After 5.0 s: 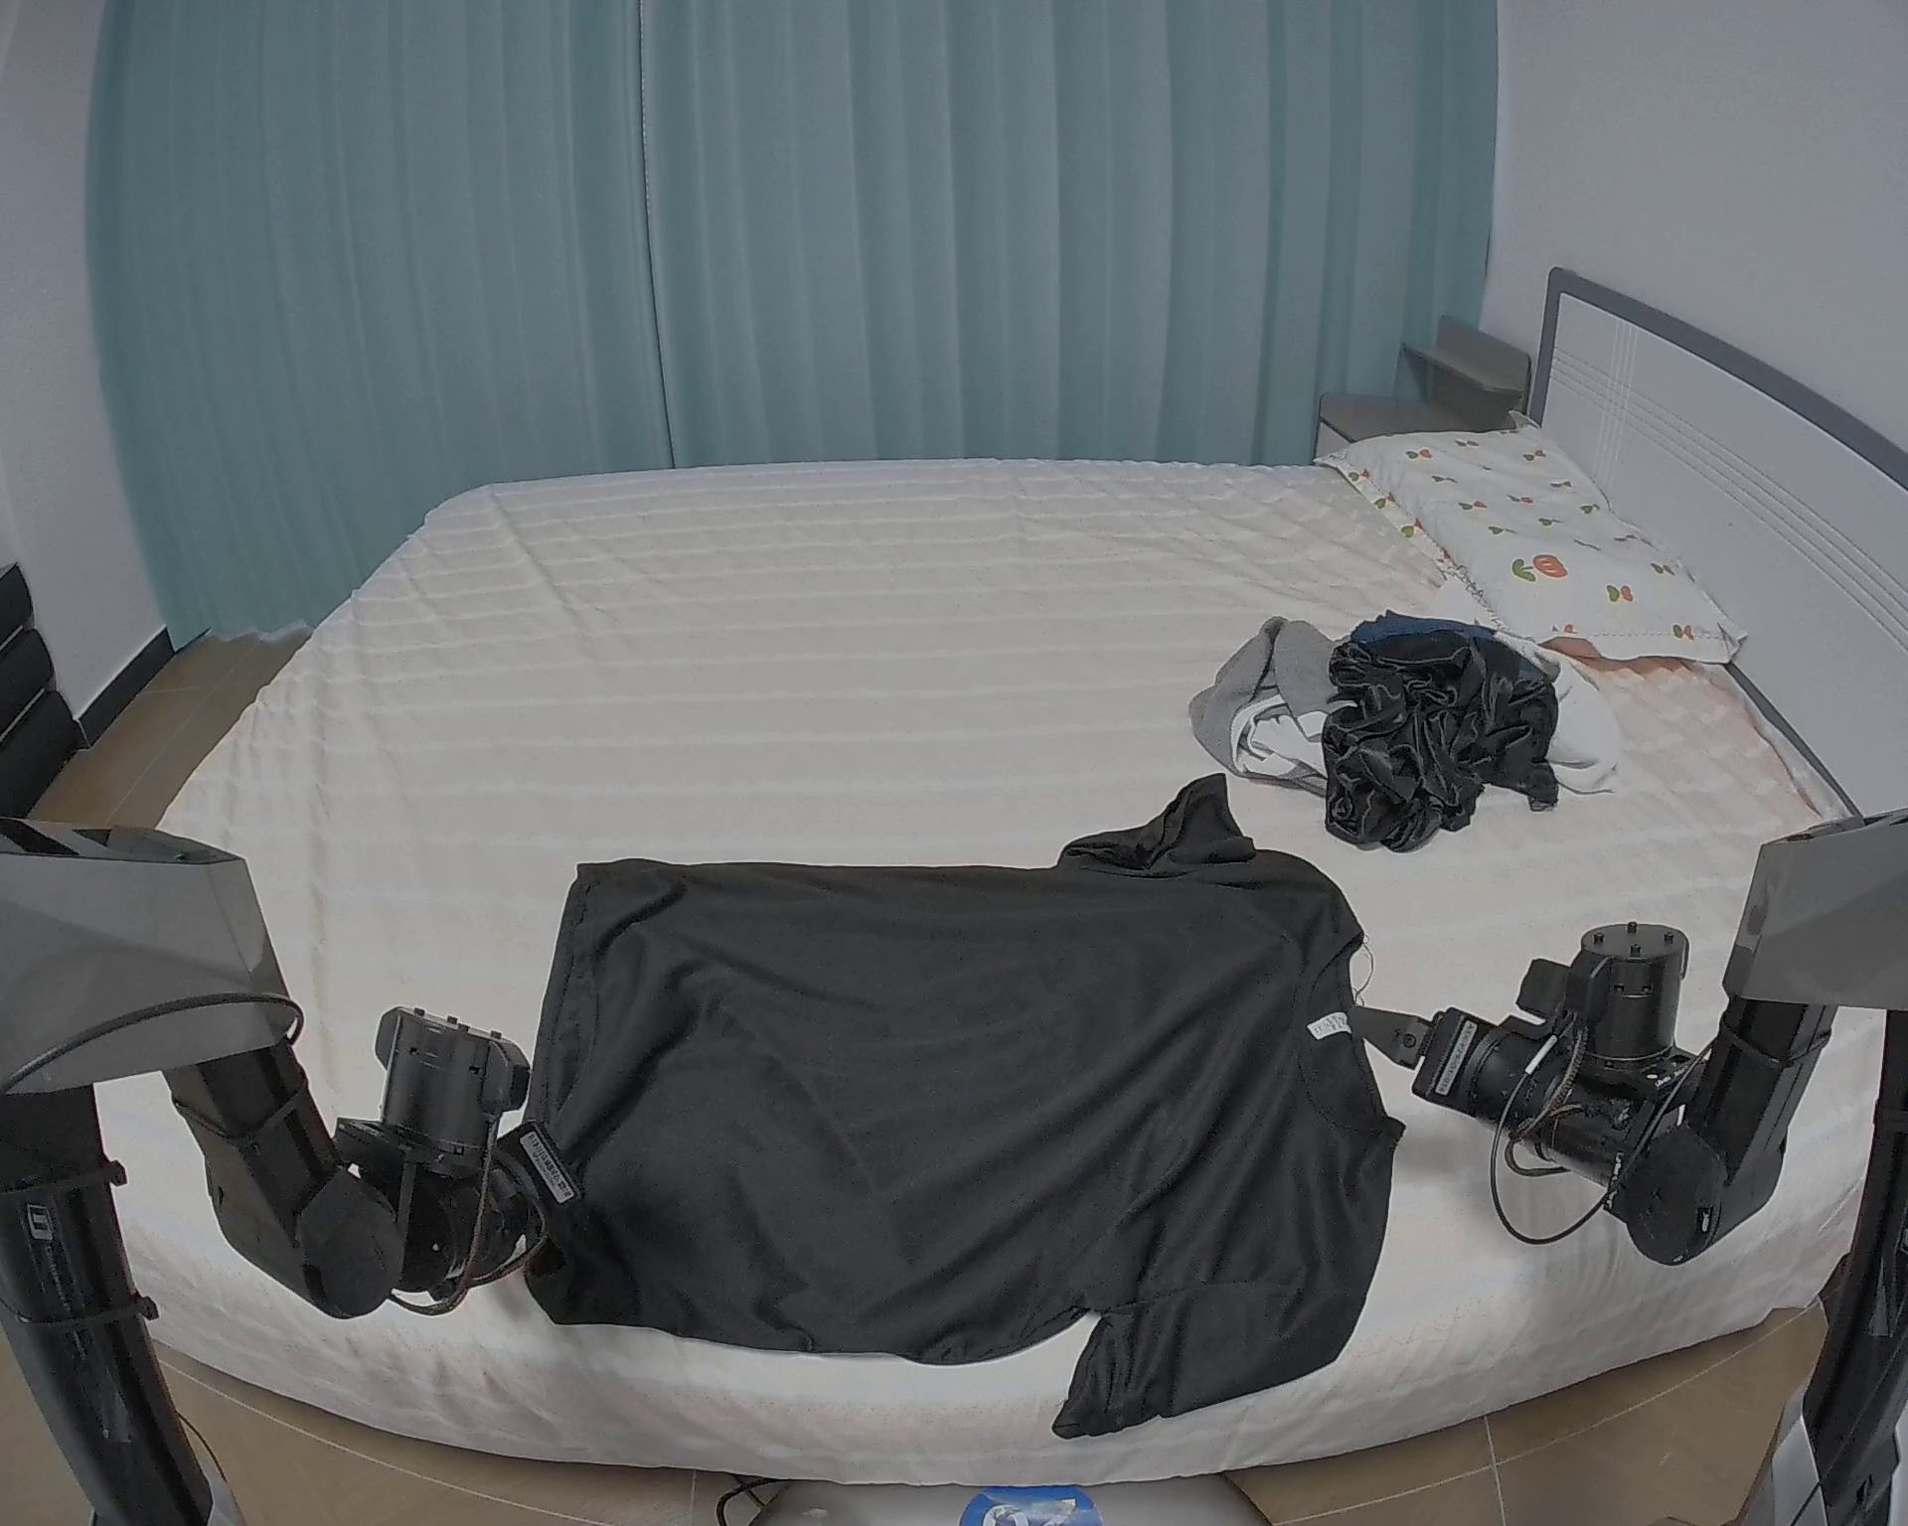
robot's left gripper: (526, 1186)/(532, 1182) (490, 1199)/(495, 1195) (472, 1199)/(476, 1194) (473, 1194)/(478, 1189) (478, 1164)/(482, 1159) (479, 1168)/(483, 1163) (479, 1169)/(483, 1164) (471, 1184)/(476, 1179) (443, 1229)/(448, 1226) (423, 1269)/(429, 1266) (430, 1280)/(436, 1277)
robot's right gripper: (1360, 1010)/(1452, 1046) (1347, 1095)/(1436, 1126) (1313, 1135)/(1388, 1158) (1357, 1057)/(1362, 1058) (1320, 995)/(1365, 1015) (1332, 1053)/(1405, 1085) (1327, 1101)/(1340, 1106) (1427, 1123)/(1431, 1124) (1504, 1149)/(1507, 1151) (1539, 1166)/(1543, 1166) (1534, 1257)/(1539, 1257)

